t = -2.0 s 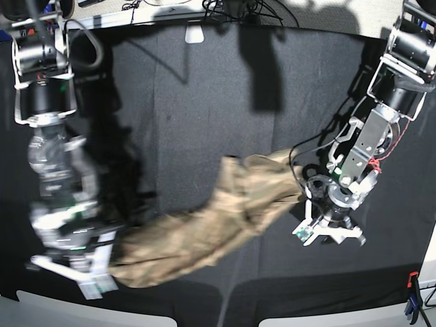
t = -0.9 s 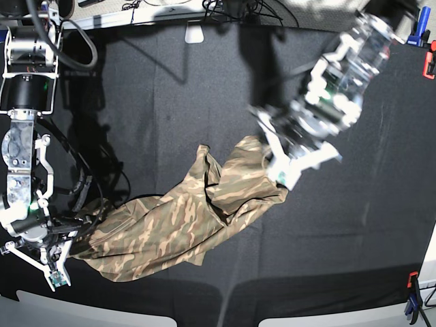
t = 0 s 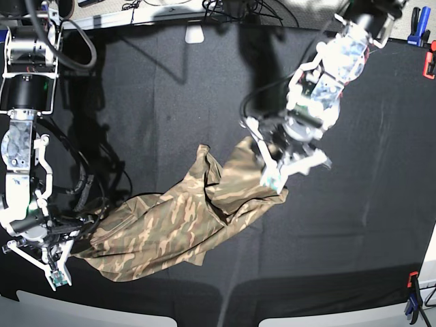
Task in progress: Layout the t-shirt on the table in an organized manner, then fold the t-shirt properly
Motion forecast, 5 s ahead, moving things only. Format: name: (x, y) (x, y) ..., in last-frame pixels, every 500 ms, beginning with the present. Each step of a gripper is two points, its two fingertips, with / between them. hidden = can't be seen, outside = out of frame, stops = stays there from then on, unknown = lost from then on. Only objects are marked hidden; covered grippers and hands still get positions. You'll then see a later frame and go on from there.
camouflage t-shirt: (188, 214) (187, 217) (178, 208) (166, 233) (164, 231) (171, 222) stops
robot's left gripper: (279, 175)/(264, 168) (291, 179)/(291, 178) (346, 193)/(345, 193) (360, 261)/(359, 261) (357, 258)/(356, 258) (357, 259)/(356, 258) (352, 258)/(352, 258) (348, 259)/(348, 258) stops
robot's right gripper: (57, 251)/(56, 251) (48, 241)/(47, 241) (10, 221)/(10, 221) outside outside (27, 258)/(18, 260) (94, 278)/(79, 287) (149, 165)/(140, 175) (163, 149)/(159, 163) (162, 147)/(157, 161) (144, 154)/(138, 168)

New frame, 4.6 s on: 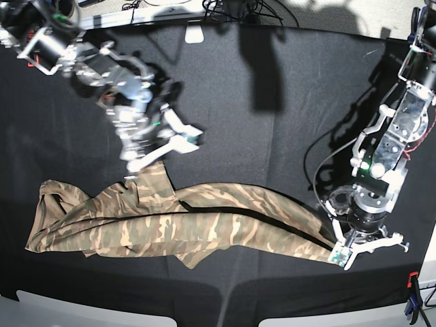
camouflage t-shirt: (170, 220) (170, 220) (170, 220) (174, 223) (183, 237) (181, 262) (177, 269) (177, 257) (192, 231) (206, 202) (207, 179)
robot's left gripper: (348, 258)/(347, 258) (348, 258)/(347, 258) (348, 258)/(347, 258) (345, 263)/(345, 263) (361, 275)/(360, 274) (348, 316)/(347, 316) outside (365, 300)/(364, 300) (363, 206)/(363, 206) (360, 135)/(359, 135) (364, 132)/(363, 132)
robot's right gripper: (153, 148)/(149, 163) (143, 152)/(137, 166) (152, 162)/(145, 175) (137, 203)/(137, 203) (116, 286)/(116, 286) outside outside (129, 323)/(129, 323) (119, 218)/(119, 218) (108, 149)/(108, 150) (42, 139)/(41, 140)

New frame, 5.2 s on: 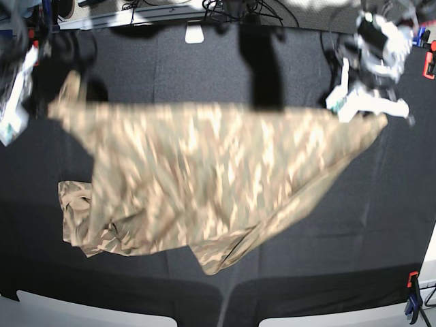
camouflage t-shirt: (204, 173) (196, 145) (196, 143) (196, 140) (196, 138) (196, 138) (196, 138) (197, 138) (198, 138) (204, 146) (208, 150)
robot's left gripper: (368, 114)/(367, 114) (365, 80)/(365, 80) (371, 85)/(371, 84) (371, 85)/(370, 84) (374, 90)/(367, 84) (365, 89)/(358, 82) (363, 89)/(356, 82) stops
robot's right gripper: (46, 103)/(45, 103) (29, 51)/(29, 51) (37, 52)/(37, 52) (25, 101)/(25, 102) (64, 114)/(55, 127) (69, 134)/(64, 147) (75, 129)/(74, 142) (82, 128)/(81, 141) (104, 142)/(104, 142) (168, 189)/(168, 189) (168, 171)/(162, 187)

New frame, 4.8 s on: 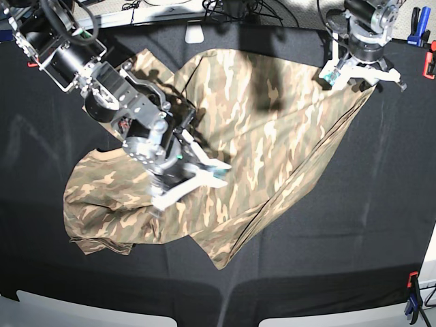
camouflage t-shirt: (208, 150) (208, 150) (208, 150) (208, 150) (210, 149) (215, 145) (216, 147) stops
robot's left gripper: (362, 90)/(354, 84) (362, 90)/(354, 84) (392, 107)/(377, 98) (336, 111)/(318, 100) (252, 86)/(235, 72) (246, 75)/(230, 63) stops
robot's right gripper: (181, 182)/(175, 197) (134, 152)/(128, 167) (116, 151)/(111, 165) (114, 173)/(114, 174) (104, 231)/(104, 231) (112, 259)/(112, 260) (176, 271)/(163, 284) (176, 265)/(161, 273) (140, 232)/(124, 235) (166, 226)/(151, 228) (168, 217)/(168, 218)

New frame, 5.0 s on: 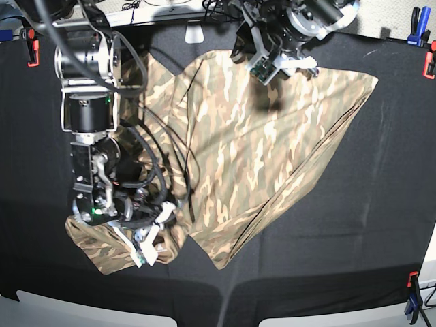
camouflage t-shirt: (215, 149) (211, 145) (191, 159) (183, 165) (184, 164) (184, 164) (184, 164) (184, 164) (184, 163) (183, 163) (177, 157)
robot's right gripper: (168, 217)/(168, 218) (86, 225)/(86, 225) (2, 206)/(1, 206) (4, 212)/outside (39, 167)/(28, 172) (66, 108)/(54, 121) (89, 81)/(84, 92) (85, 96)/(77, 113) (87, 78)/(81, 96) (76, 102)/(76, 102) (50, 66)/(49, 66)

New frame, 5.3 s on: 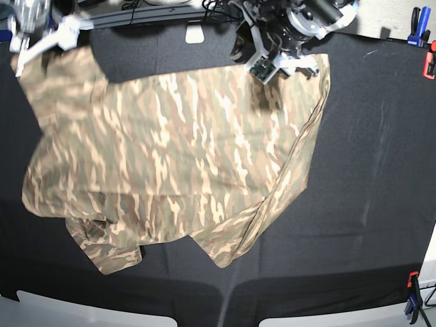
camouflage t-shirt: (170, 151) (167, 144) (166, 140) (166, 140) (166, 140) (166, 140) (166, 139) (168, 130) (171, 124) stops
robot's left gripper: (248, 71)/(232, 58) (255, 71)/(240, 58) (315, 70)/(304, 55) (317, 68)/(311, 53) (326, 64)/(319, 49) (328, 66)/(321, 51) (331, 69)/(328, 63) (344, 44)/(344, 43) (347, 35)/(347, 34) (386, 36)/(374, 20) (406, 59)/(394, 46)
robot's right gripper: (31, 48)/(31, 48) (28, 14)/(28, 14) (18, 28)/(18, 29) (18, 28)/(18, 29) (18, 28)/(18, 29) (19, 28)/(19, 29) (19, 28)/(19, 29) (19, 28)/(19, 29) (31, 13)/(31, 14) (29, 24)/(25, 33) (24, 51)/(19, 59)

